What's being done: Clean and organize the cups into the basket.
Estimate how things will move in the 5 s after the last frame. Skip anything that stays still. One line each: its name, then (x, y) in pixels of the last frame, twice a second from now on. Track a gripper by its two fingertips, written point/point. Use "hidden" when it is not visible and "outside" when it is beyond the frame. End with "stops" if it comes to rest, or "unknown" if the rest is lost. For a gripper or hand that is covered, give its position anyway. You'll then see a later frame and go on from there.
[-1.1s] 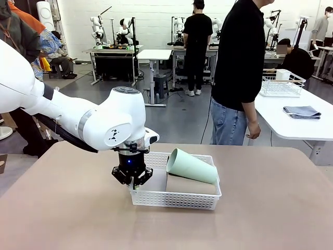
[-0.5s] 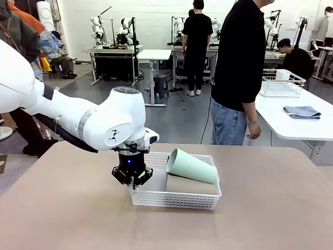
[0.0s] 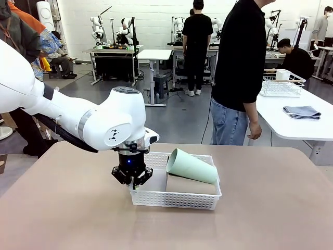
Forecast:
white plastic basket: (175, 181) (134, 167) (78, 169) (66, 171) (66, 171) (62, 171) stops
mint green cup: (190, 166) (150, 152) (98, 155) (85, 157) (85, 157) (81, 157) (79, 158) stops
beige cup: (190, 187) (148, 171) (93, 174) (78, 178) (78, 178) (73, 178) (72, 178) stops
robot's left gripper: (134, 191)/(133, 191) (94, 179)/(93, 179) (39, 180)/(38, 180) (26, 177)/(24, 177) (26, 177)/(24, 177) (22, 179)/(21, 179) (23, 184)/(17, 183) (26, 182)/(13, 179) (29, 180)/(7, 177) (29, 179)/(3, 175) (5, 173)/outside

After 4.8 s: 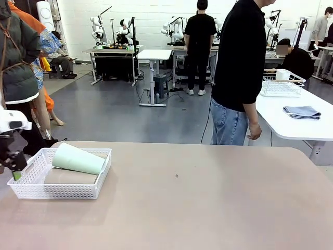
robot's left gripper: (17, 179)/outside outside outside outside outside outside outside stops

